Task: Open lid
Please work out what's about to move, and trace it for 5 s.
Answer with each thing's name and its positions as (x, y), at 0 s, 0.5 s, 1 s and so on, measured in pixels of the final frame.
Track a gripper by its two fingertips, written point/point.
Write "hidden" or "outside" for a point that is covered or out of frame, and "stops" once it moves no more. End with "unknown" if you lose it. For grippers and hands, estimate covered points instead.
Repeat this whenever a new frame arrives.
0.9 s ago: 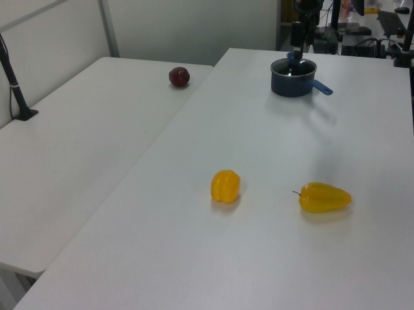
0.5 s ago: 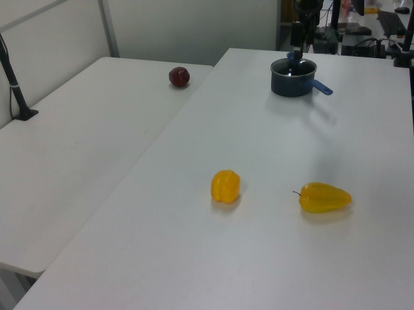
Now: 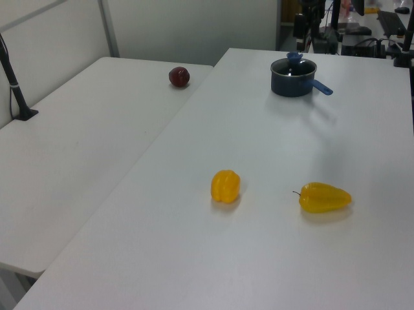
glass lid with blue knob: (294, 66) (294, 66) (294, 66) (294, 66) (294, 66) (294, 66) (294, 66) (294, 66) (294, 61) (287, 59) (263, 83)
gripper: (314, 36)/(301, 49) (320, 13)/(302, 22) (307, 27)/(290, 35) (306, 43)/(289, 51) (306, 50)/(289, 57) (303, 52)/(287, 59) (301, 56)/(289, 61) (300, 55)/(289, 60) (300, 52)/(289, 56) (299, 39)/(287, 43) (266, 60)/(255, 64)

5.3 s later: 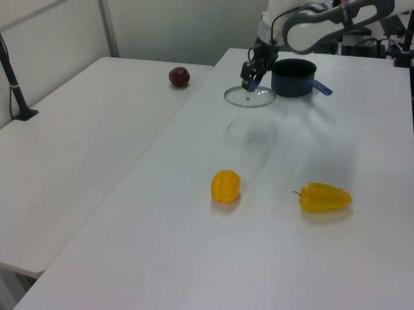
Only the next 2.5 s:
glass lid with blue knob: (250, 96) (243, 126) (237, 142) (236, 146) stops
gripper: (257, 82)/(246, 87) (248, 111)/(239, 119) (240, 129)/(232, 139) (240, 131)/(232, 141) (244, 125)/(230, 139) (269, 90)/(255, 105)

